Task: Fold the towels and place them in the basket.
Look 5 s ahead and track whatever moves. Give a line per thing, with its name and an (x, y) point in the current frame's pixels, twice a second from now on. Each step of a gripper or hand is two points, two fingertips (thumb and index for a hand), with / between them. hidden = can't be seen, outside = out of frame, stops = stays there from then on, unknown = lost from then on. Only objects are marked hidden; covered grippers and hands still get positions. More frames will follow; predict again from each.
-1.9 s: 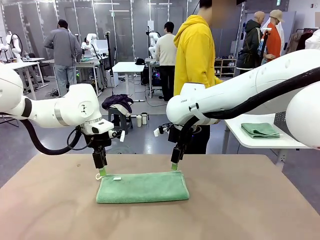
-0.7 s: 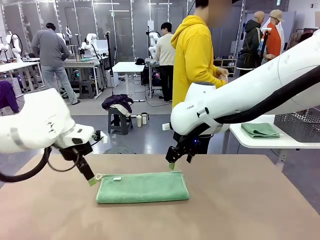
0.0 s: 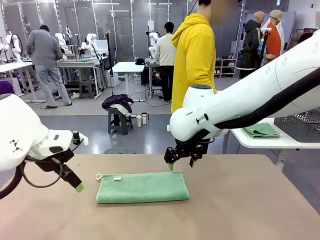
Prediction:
hand on the right: outside (247, 55)/(251, 53) outside outside outside outside outside outside outside (229, 91)/(233, 92) outside
robot's left gripper: (81, 190)/(68, 179) (73, 178)/(62, 164) stops
robot's right gripper: (191, 166)/(171, 169) (190, 166)/(171, 169) (193, 169)/(172, 169) (197, 174)/(176, 174) (198, 179)/(177, 179) (196, 181)/(176, 182) (187, 185)/(184, 185) (184, 185)/(182, 185) (183, 185)/(182, 185) (181, 180)/(180, 179) (184, 174)/(183, 174)

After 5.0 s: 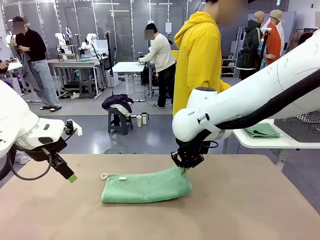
green towel: (148, 187) (160, 185) (166, 180) (154, 184) (151, 184) (151, 185) stops
beige towel: hidden hidden (240, 112) (236, 111) hidden hidden hidden (261, 125) stops
hand on the left: outside outside outside (241, 113)/(240, 118) outside outside outside (200, 135)/(202, 139) (210, 134)/(213, 136) (207, 142)/(210, 144) (203, 144)/(207, 146)
robot's right gripper: (184, 174)/(183, 174) (195, 169)/(194, 169) (190, 154)/(190, 154) (159, 155)/(158, 155) (142, 164)/(141, 164) (138, 170)/(137, 170) (146, 173)/(131, 172) (146, 171)/(129, 169) (149, 169)/(128, 167) stops

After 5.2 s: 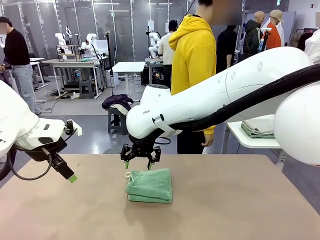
green towel: (150, 186) (150, 186) (150, 186) (150, 186) (150, 186) (150, 186) (149, 186) (147, 186) stops
light blue towel: hidden hidden (246, 83) (234, 80) (210, 96) (182, 111) (168, 114) (180, 117) (186, 127) (182, 135) (176, 140)
hand on the left: (202, 145)/(206, 146) outside outside outside (201, 97)/(201, 103) (178, 107)/(178, 112) (163, 120)/(161, 124) (170, 121)/(167, 126) (174, 119)/(171, 124) (171, 121)/(168, 125) (162, 122)/(160, 126)
hand on the right: outside outside (246, 61)/(249, 62) (233, 55)/(237, 55) (208, 68)/(212, 69) (181, 75)/(180, 78) (178, 76)/(177, 79) (188, 83)/(187, 87) (198, 97)/(198, 100) (201, 110)/(201, 115) (197, 118)/(197, 122)
robot's right gripper: (148, 169)/(127, 167) (159, 168)/(137, 163) (174, 179)/(156, 169) (177, 183)/(161, 170) (180, 185)/(167, 170) (175, 186)/(163, 171) (170, 189)/(159, 173) (161, 184)/(159, 181) stops

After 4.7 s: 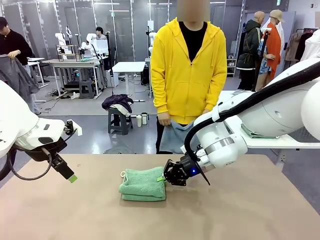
green towel: (143, 185) (146, 184) (199, 178) (232, 179) (251, 181) (256, 182) (258, 183) stops
light blue towel: (181, 139) (172, 142) (169, 144) (170, 145) (173, 144) (175, 144) (177, 144) (177, 143) (175, 143) (168, 143) (161, 145)
hand on the left: (170, 121)/(167, 125) (157, 123)/(154, 127) (151, 126)/(150, 130) (153, 127)/(151, 131) (157, 126)/(155, 130) (159, 126)/(156, 129) (160, 126)/(157, 129) (160, 126)/(157, 128) (158, 125)/(155, 128) (150, 126)/(147, 129) (142, 127)/(139, 129)
hand on the right: (202, 115)/(202, 120) (194, 119)/(194, 123) (186, 120)/(186, 124) (190, 121)/(190, 125) (193, 121)/(193, 125) (195, 121)/(195, 125) (197, 121)/(197, 125) (197, 120)/(197, 125) (195, 119)/(195, 124) (187, 119)/(188, 124) (180, 121)/(180, 126)
robot's right gripper: (159, 183)/(158, 182) (163, 182)/(162, 181) (210, 170)/(209, 169) (246, 171)/(245, 171) (267, 177)/(266, 176) (283, 178)/(268, 168) (289, 172)/(271, 162) (289, 170)/(269, 160) (291, 171)/(270, 161) (291, 171)/(270, 161) (291, 168)/(271, 159)

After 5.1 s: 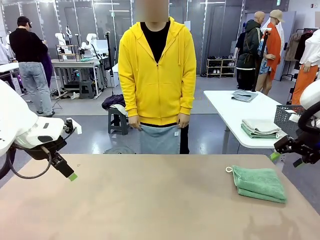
light blue towel: (160, 145) (160, 152) (159, 154) (151, 132) (148, 161) (150, 192) (150, 194) stops
hand on the left: (141, 127)/(138, 129) (140, 131)/(137, 134) (136, 130)/(135, 134) (119, 100)/(118, 104) (110, 118)/(107, 123) (116, 143)/(113, 148) (125, 143)/(126, 148) (137, 145)/(138, 149) (155, 149)/(152, 152) (186, 145)/(182, 151) outside
hand on the right: (178, 122)/(178, 127) (183, 132)/(182, 136) (181, 133)/(181, 137) (183, 103)/(184, 107) (189, 115)/(191, 119) (191, 138)/(193, 143) (192, 143)/(194, 148) (193, 144)/(195, 148) (196, 136)/(198, 141) (214, 117)/(216, 121) outside
robot's left gripper: (73, 179)/(62, 166) (61, 152)/(47, 141) (45, 152)/(35, 142) (37, 151)/(28, 143) (37, 151)/(27, 143) (37, 151)/(27, 143) (37, 151)/(27, 143) (37, 151)/(27, 143) (37, 151)/(27, 143) (43, 152)/(34, 140) (58, 170)/(62, 146)
robot's right gripper: (293, 166)/(273, 158) (298, 157)/(278, 155) (283, 137)/(265, 141) (274, 142)/(259, 151) (275, 144)/(261, 156) (275, 144)/(261, 156) (275, 144)/(261, 156) (275, 144)/(261, 156) (275, 144)/(261, 156) (263, 141)/(255, 160) (230, 143)/(229, 169)

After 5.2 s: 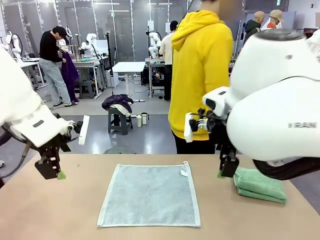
gray towel: hidden hidden hidden hidden (232, 96) (232, 96) (233, 98) (236, 107) (234, 104) (247, 93) (260, 82)
hand on the left: outside outside outside outside (237, 103)/(235, 108) (242, 98)/(239, 102) (245, 95)/(242, 100) (242, 104)/(239, 109) (246, 92)/(243, 97) (257, 77)/(256, 81) (267, 63)/(269, 65)
hand on the right: outside outside outside outside (227, 83)/(230, 82) (231, 81)/(234, 79) (234, 79)/(238, 77) outside (220, 105)/(225, 104) (234, 86)/(238, 85) (247, 67)/(251, 65)
robot's left gripper: (62, 177)/(69, 152) (69, 185)/(76, 159) (69, 185)/(76, 160) (85, 208)/(91, 183) (94, 219)/(99, 195) (98, 221)/(103, 197) (98, 222)/(103, 199) (98, 231)/(103, 208) (100, 235)/(105, 212) (102, 228)/(103, 223) (101, 228)/(103, 222)
robot's right gripper: (219, 152)/(220, 177) (209, 169)/(212, 193) (209, 169)/(212, 194) (206, 188)/(208, 211) (199, 202)/(200, 225) (198, 208)/(201, 231) (196, 212)/(200, 234) (196, 214)/(200, 236) (196, 216)/(200, 238) (195, 218)/(198, 236) (194, 219)/(195, 230)

